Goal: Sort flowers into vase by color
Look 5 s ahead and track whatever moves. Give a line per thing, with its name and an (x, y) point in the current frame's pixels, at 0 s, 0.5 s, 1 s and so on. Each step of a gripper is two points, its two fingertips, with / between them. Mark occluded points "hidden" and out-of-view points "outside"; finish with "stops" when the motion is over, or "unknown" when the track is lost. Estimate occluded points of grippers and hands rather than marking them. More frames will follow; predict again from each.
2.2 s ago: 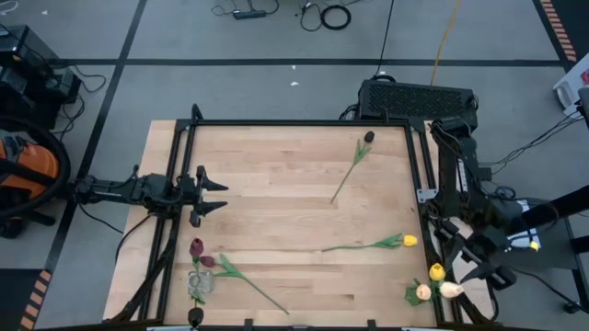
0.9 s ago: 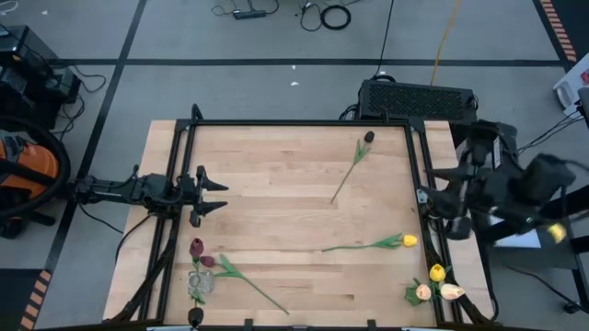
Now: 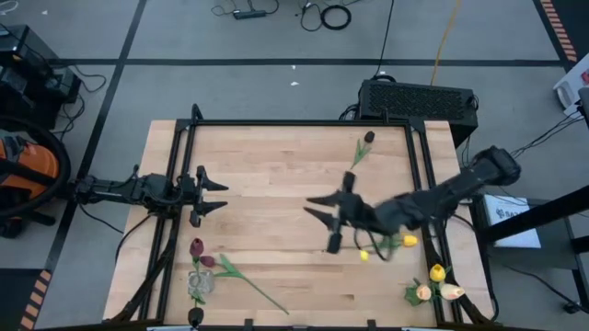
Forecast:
black tulip: (356, 160) (356, 160) (356, 160) (356, 160) (356, 160) (356, 160) (347, 160) (332, 160) (319, 178) (314, 182) (308, 193)
robot's left gripper: (228, 189)/(227, 203) (228, 189)/(227, 203) (228, 189)/(227, 203) (228, 189)/(227, 203) (228, 189)/(227, 203) (228, 189)/(227, 203) (228, 189)/(227, 203) (228, 188)/(227, 202) (225, 183)/(222, 196) (244, 183)/(241, 197) (283, 189)/(279, 205)
robot's right gripper: (305, 208)/(307, 201) (294, 169)/(296, 164) (313, 174)/(316, 171) (347, 156)/(349, 156) (356, 154)/(367, 156) (355, 153)/(366, 157) (358, 162)/(365, 163) (333, 158)/(333, 158) (317, 172)/(317, 172) (312, 183)/(312, 183) (303, 210)/(303, 210)

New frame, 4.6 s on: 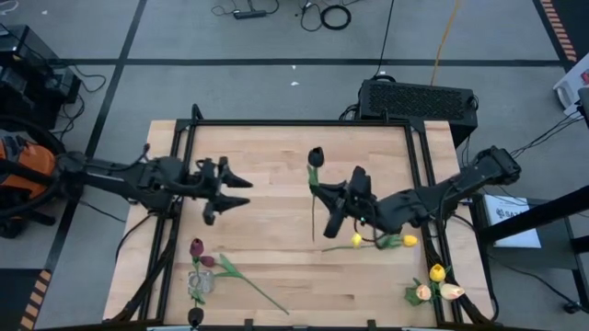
black tulip: (314, 182) (307, 196) (300, 211) (296, 203) (296, 204) (289, 203) (262, 185) (209, 154) (180, 177) (156, 184) (158, 202)
robot's left gripper: (252, 185)/(249, 200) (288, 194)/(284, 210) (300, 200)/(295, 216) (298, 193)/(294, 209) (299, 199)/(298, 203) (298, 204)/(298, 205) (267, 183)/(267, 183) (211, 145)/(211, 145) (180, 173)/(180, 174) (152, 170)/(152, 170) (163, 198)/(163, 199)
robot's right gripper: (311, 186)/(311, 186) (300, 213)/(300, 213) (297, 212)/(297, 212) (294, 204)/(294, 204) (294, 204)/(294, 203) (294, 206)/(296, 202) (306, 203)/(312, 188) (312, 203)/(320, 189) (312, 201)/(320, 188) (311, 193)/(320, 183) (315, 203)/(324, 195)

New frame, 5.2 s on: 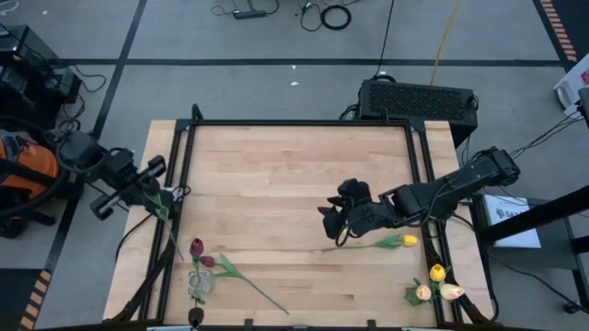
black tulip: (161, 211) (166, 221) (172, 231) (178, 242) (187, 257) (190, 272) stops
robot's left gripper: (164, 206)/(164, 206) (168, 216)/(168, 216) (178, 229)/(178, 229) (181, 241)/(181, 241) (188, 254)/(188, 254) (189, 268)/(185, 271) (194, 267)/(190, 270) (199, 262)/(187, 272) (196, 257)/(183, 268) (200, 228)/(192, 241) (197, 212)/(196, 221)

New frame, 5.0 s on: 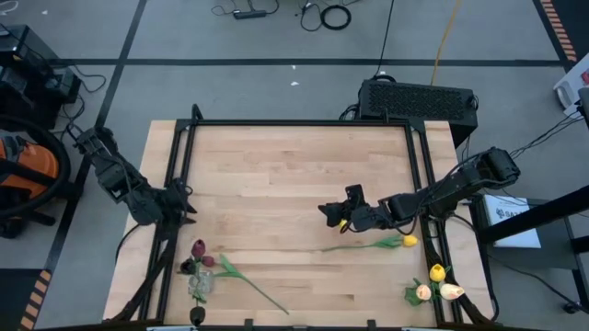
yellow tulip: (379, 244) (379, 244) (379, 244) (379, 244) (379, 243) (377, 241) (346, 230) (316, 218) (333, 205) (338, 210) (321, 220)
robot's left gripper: (197, 212)/(196, 221) (199, 210)/(200, 217) (203, 212)/(204, 213) (205, 211)/(205, 212) (205, 211)/(205, 212) (206, 209)/(206, 209) (220, 192)/(221, 192) (229, 168)/(233, 181) (266, 170)/(270, 187) (288, 178)/(289, 191) (310, 198)/(306, 206)
robot's right gripper: (318, 207)/(325, 205) (302, 209)/(307, 202) (320, 221)/(326, 210) (378, 231)/(379, 218) (386, 248)/(385, 236) (382, 245)/(382, 239) (351, 232)/(351, 232) (319, 223)/(319, 223) (326, 213)/(326, 213) (339, 210)/(339, 210) (314, 226)/(314, 226)

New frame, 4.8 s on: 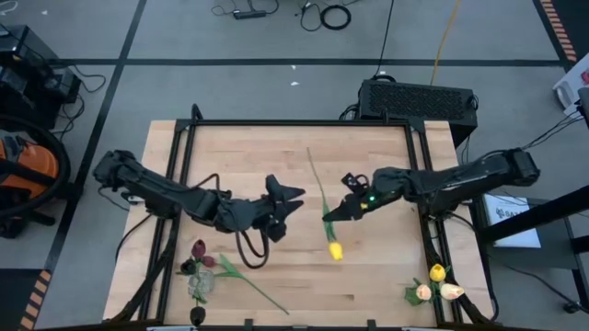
yellow tulip: (328, 217) (310, 225) (310, 227) (309, 226) (307, 219) (299, 194) (290, 168) (287, 163) (289, 164) (291, 167) (292, 168)
robot's left gripper: (304, 190)/(302, 200) (312, 201)/(308, 209) (310, 207)/(309, 208) (309, 208)/(309, 208) (306, 202)/(306, 203) (295, 186)/(295, 187) (295, 177)/(296, 178) (296, 174)/(296, 175) (299, 178)/(299, 179) stops
robot's right gripper: (323, 220)/(323, 220) (306, 228)/(306, 228) (303, 228)/(303, 228) (302, 226)/(303, 226) (306, 224)/(307, 222) (340, 192)/(345, 188) (321, 180)/(324, 169) (297, 192)/(299, 179) (280, 192)/(284, 177) (284, 189)/(287, 174) (285, 185)/(285, 184)

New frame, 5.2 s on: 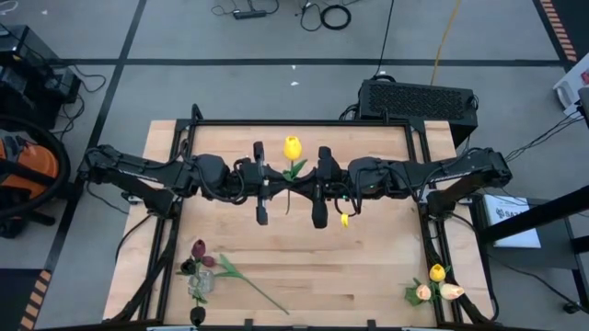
yellow tulip: (292, 168) (317, 159) (360, 162) (375, 171) (380, 179) (377, 181) (385, 185) (412, 189) (465, 207) (494, 225) (500, 273)
robot's left gripper: (298, 180)/(298, 181) (297, 177)/(297, 190) (290, 182)/(290, 196) (278, 191)/(277, 203) (251, 171)/(251, 182) (236, 184)/(235, 194) stops
robot's right gripper: (285, 184)/(285, 184) (301, 180)/(301, 180) (355, 180)/(355, 180) (366, 198)/(366, 198) (368, 203)/(368, 203) (366, 203)/(366, 203) (368, 208)/(368, 208) (388, 213)/(388, 213) (445, 242)/(444, 242) (480, 253)/(480, 253) (477, 302)/(477, 302)

